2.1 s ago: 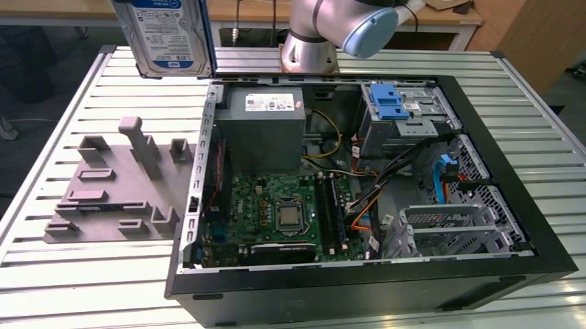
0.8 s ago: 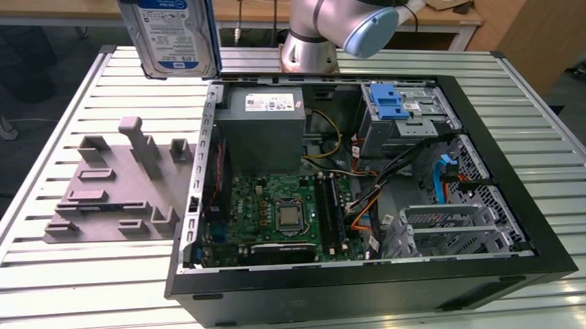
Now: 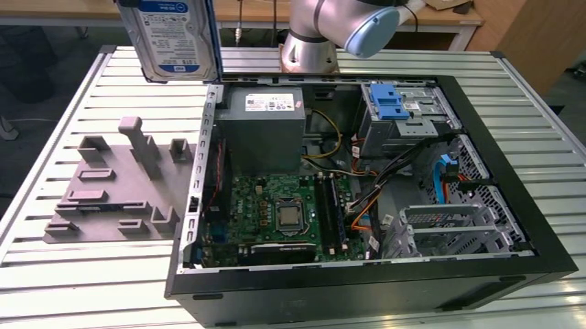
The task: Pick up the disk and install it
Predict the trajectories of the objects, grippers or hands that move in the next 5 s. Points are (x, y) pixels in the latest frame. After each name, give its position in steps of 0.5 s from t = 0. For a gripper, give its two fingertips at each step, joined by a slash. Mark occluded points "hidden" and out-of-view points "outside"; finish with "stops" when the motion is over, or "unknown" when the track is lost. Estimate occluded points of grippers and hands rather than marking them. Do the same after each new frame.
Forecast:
hard disk in blue caddy: (172, 34) (175, 34) (177, 34) (178, 34) (180, 34) (182, 34) (184, 34) (185, 34) stops
gripper: outside/(135, 10) outside/(139, 10) outside/(141, 10) outside/(142, 10) outside/(144, 10) outside/(146, 10) outside/(147, 10) outside/(150, 10) outside/(152, 10) stops

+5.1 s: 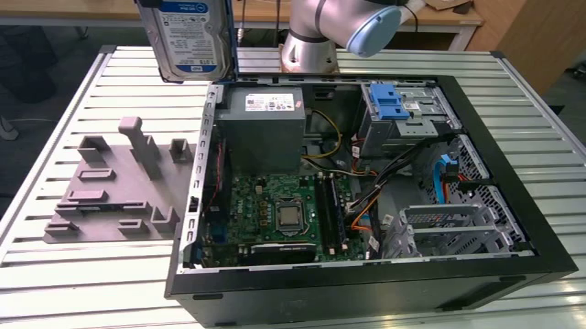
hard disk in blue caddy: (190, 34) (191, 34) (193, 34) (194, 34) (195, 34) (197, 34) (198, 34) stops
gripper: outside/(156, 10) outside/(157, 10) outside/(158, 10) outside/(160, 10) outside/(161, 10) outside/(163, 10) outside/(164, 10) outside/(166, 10) stops

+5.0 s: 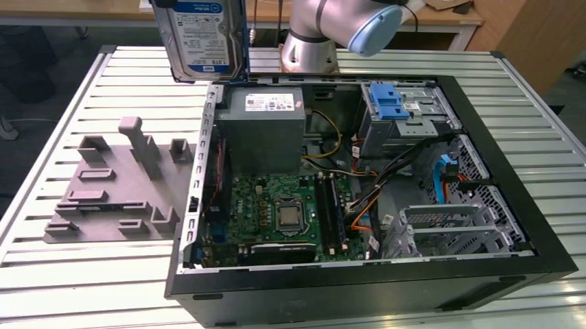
hard disk in blue caddy: (202, 34) (203, 34) (204, 34) (204, 34) (204, 35) (205, 37) (207, 37) (210, 37) (214, 37) (219, 37) (223, 37)
gripper: outside/(170, 10) outside/(171, 10) outside/(172, 10) outside/(172, 10) (176, 1)/(172, 11) (175, 2)/(171, 13) (178, 3)/(174, 14) (182, 3)/(179, 13) (187, 3)/(183, 14) (191, 3)/(188, 14) (195, 3)/(192, 14)

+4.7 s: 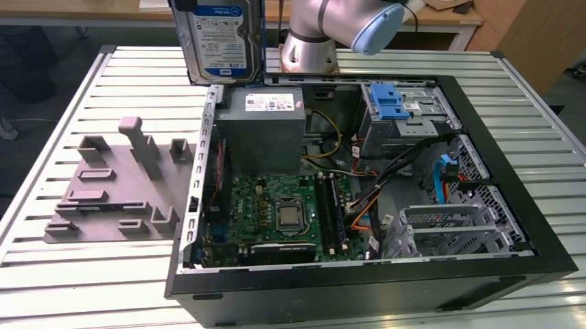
hard disk in blue caddy: (221, 37) (224, 37) (226, 37) (228, 37) (228, 38) (228, 39) (230, 40) (233, 40) (237, 40) (241, 40) (245, 40)
gripper: (193, 3)/(189, 14) (197, 3)/(193, 14) (200, 3)/(197, 14) (201, 3)/(198, 14) (201, 3)/(198, 14) (200, 5)/(197, 16) (202, 5)/(199, 16) (205, 5)/(203, 16) (211, 5)/(208, 16) (214, 5)/(212, 16) (219, 5)/(217, 16)

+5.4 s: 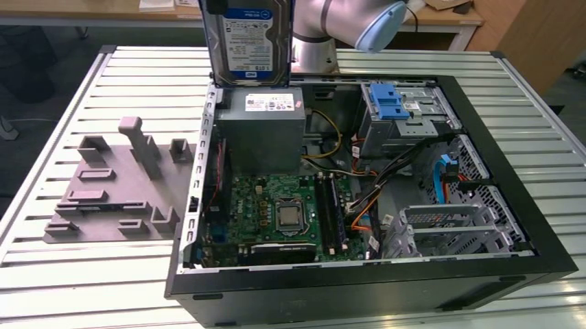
hard disk in blue caddy: (248, 40) (251, 40) (253, 40) (255, 40) (256, 40) (258, 40) (260, 40) stops
gripper: (222, 5)/(220, 16) (225, 5)/(223, 16) (227, 5)/(226, 16) (229, 5)/(227, 16) (230, 5)/(228, 16) (231, 5)/(229, 16) (232, 5)/(230, 16) stops

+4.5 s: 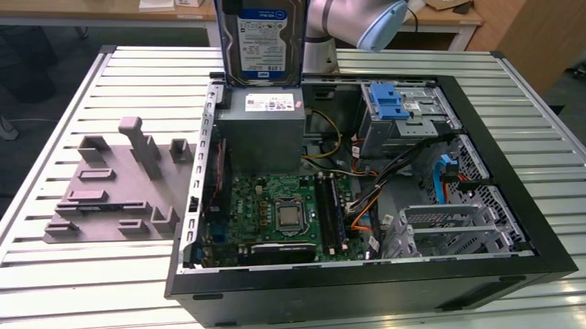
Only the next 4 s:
hard disk in blue caddy: (263, 40) (263, 42) (263, 43) (265, 44) (270, 44) (277, 44) (285, 44) (287, 45) (287, 48)
gripper: (236, 5)/(235, 16) (236, 6)/(234, 17) (236, 9)/(234, 20) (238, 9)/(236, 20) (243, 9)/(242, 21) (250, 9)/(249, 21) (257, 9)/(257, 21) (260, 10)/(260, 21) (260, 14)/(260, 25)

